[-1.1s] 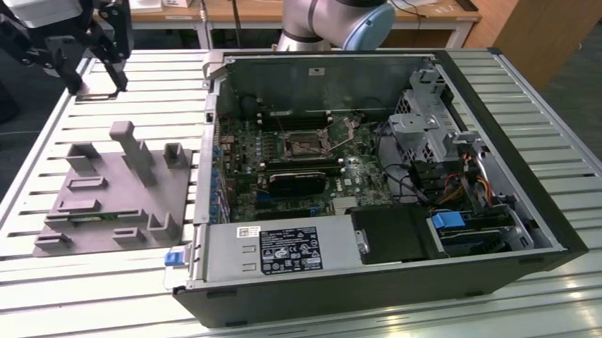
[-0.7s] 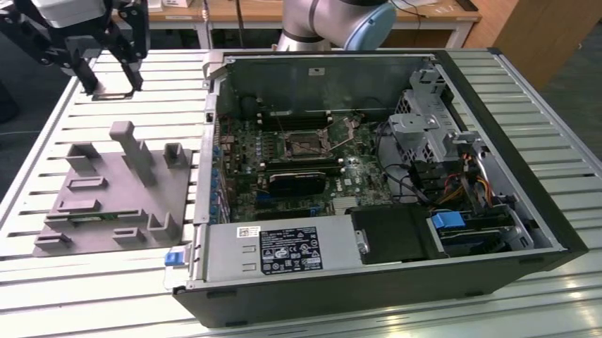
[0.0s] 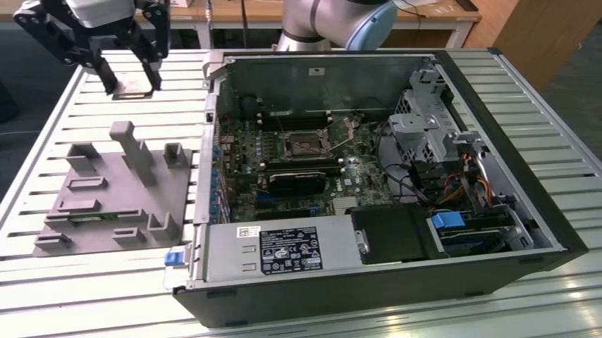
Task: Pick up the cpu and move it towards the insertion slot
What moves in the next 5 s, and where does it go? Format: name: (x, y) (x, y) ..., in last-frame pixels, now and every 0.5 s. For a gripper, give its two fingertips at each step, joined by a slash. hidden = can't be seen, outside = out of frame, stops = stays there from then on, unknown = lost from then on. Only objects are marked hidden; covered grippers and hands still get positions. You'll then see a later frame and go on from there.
silver square CPU: (132, 85) (150, 85) (167, 85) (184, 84) (202, 83) (220, 83) (236, 82) (252, 82) (266, 81) (280, 81) (295, 81)
gripper: (158, 85)/(120, 88) (175, 84)/(137, 87) (192, 84)/(155, 87) (209, 83)/(172, 86) (224, 83)/(188, 86) (239, 83)/(204, 85) (255, 82)/(220, 85) (270, 82)/(235, 85) (286, 82)/(251, 84) (301, 81)/(267, 84) (316, 81)/(282, 83)

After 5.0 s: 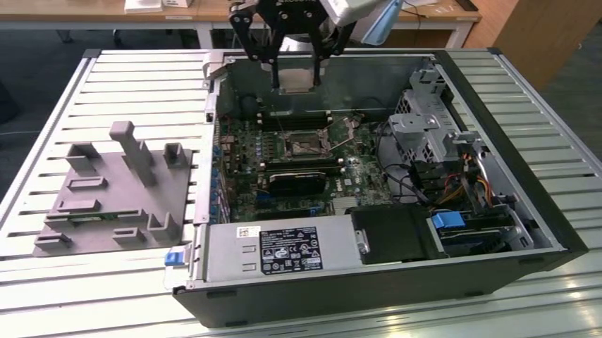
silver square CPU: (295, 81) (310, 80) (318, 80) (324, 79) (326, 78) (328, 76) (328, 74) (325, 72) (324, 70) stops
gripper: (316, 81)/(282, 83) (329, 81)/(295, 83) (337, 80)/(304, 83) (342, 80)/(310, 83) (345, 80)/(313, 82) (345, 77)/(313, 80) (344, 75)/(313, 78) (342, 73)/(312, 76) (340, 71)/(311, 73) stops

